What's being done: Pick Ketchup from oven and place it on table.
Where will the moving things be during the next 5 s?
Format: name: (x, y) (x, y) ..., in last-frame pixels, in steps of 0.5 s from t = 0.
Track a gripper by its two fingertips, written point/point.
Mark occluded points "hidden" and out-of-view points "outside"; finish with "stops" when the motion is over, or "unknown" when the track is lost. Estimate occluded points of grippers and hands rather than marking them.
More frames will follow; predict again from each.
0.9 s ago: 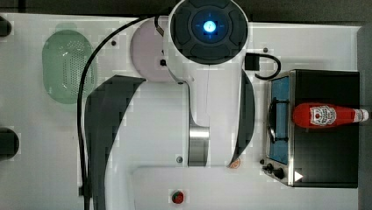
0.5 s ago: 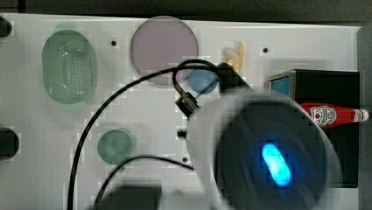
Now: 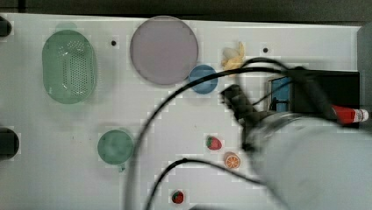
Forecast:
red ketchup bottle: (328, 115) (328, 115) (328, 115) (328, 115) (327, 114) (329, 112) (337, 107) (294, 95) (223, 76) (193, 66) (202, 90)
gripper: (262, 143)/(235, 102) (331, 141)/(322, 104) (350, 144)/(348, 110) (348, 120)/(349, 88) (317, 131)/(315, 103) (318, 123)/(317, 103) (336, 117)/(334, 95) (304, 113)/(295, 87) (205, 97)/(185, 75) (193, 111)/(178, 95) (202, 131)/(191, 118)

